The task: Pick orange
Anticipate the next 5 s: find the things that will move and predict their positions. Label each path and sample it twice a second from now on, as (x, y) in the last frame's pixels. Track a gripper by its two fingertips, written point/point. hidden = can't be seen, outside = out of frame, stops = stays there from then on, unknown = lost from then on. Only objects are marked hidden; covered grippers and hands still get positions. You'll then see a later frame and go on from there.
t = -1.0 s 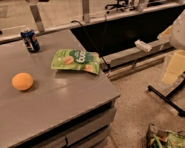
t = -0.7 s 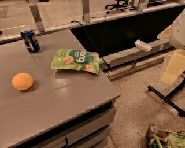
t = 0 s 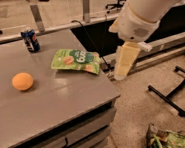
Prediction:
robot gripper: (119, 79)/(120, 67) (77, 83)/(77, 70) (54, 92)/(53, 79) (54, 92)/(53, 79) (54, 89)/(52, 77) (52, 86)/(50, 75) (46, 85)/(44, 74) (40, 87)/(37, 76) (36, 88)/(34, 77) (33, 90)/(31, 78) (29, 90)/(28, 79)

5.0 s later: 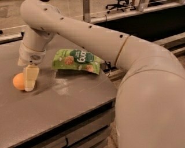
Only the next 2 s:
orange: (23, 82) (20, 79) (18, 79) (18, 71) (18, 64)
robot gripper: (29, 90)/(28, 79) (24, 87)/(23, 78) (22, 87)/(21, 77) (23, 80)/(22, 71) (24, 73)/(22, 64)

